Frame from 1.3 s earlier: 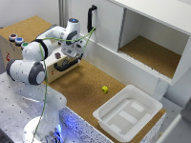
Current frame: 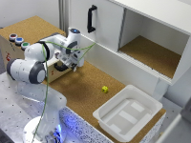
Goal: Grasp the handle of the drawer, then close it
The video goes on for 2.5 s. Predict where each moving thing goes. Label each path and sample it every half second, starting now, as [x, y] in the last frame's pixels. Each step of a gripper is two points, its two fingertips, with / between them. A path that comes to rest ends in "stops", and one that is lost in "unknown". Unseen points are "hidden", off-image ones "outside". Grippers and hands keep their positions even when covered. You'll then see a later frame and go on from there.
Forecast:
wooden drawer with black handle: [57, 63] [57, 62] [56, 62] [52, 60] [47, 56] [43, 53]
gripper: [76, 67]/[69, 61] [75, 66]/[69, 62] [73, 64]/[71, 63] [70, 62]/[68, 61] [65, 59]/[63, 58] [60, 56]/[58, 55]

